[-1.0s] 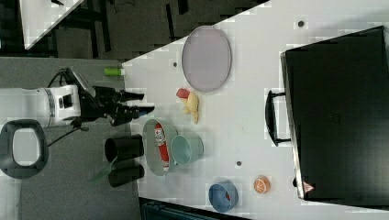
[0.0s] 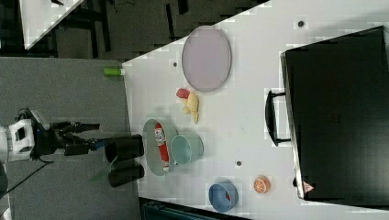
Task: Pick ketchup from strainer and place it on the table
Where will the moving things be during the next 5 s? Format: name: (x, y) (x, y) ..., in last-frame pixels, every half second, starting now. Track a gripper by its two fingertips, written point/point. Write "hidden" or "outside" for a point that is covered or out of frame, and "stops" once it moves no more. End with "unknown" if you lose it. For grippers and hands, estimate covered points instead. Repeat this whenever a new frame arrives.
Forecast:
red ketchup bottle: (162, 145) (162, 145) (162, 145) (162, 145) (162, 145) (162, 145) (157, 148) (150, 150) (131, 136) (152, 123) (211, 110)
black robot gripper: (100, 126)/(113, 141) (103, 142)/(115, 148) (117, 149)/(129, 149) (144, 149)/(155, 149) (150, 144)/(160, 144) (156, 139)/(165, 139) (151, 142)/(160, 142) (144, 144)/(153, 143) (124, 129)/(134, 129) (147, 115)/(157, 115) (208, 102)/(219, 103)

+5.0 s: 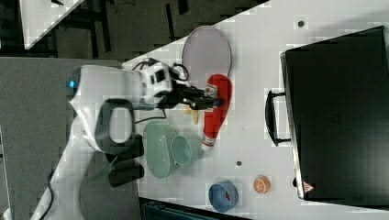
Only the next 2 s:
red ketchup bottle: (216, 109) (223, 123) (226, 127) stops
black robot gripper: (213, 101)/(224, 102) (221, 115)/(231, 116) (219, 115)/(231, 118) (213, 110)/(229, 115) (208, 107)/(227, 114)

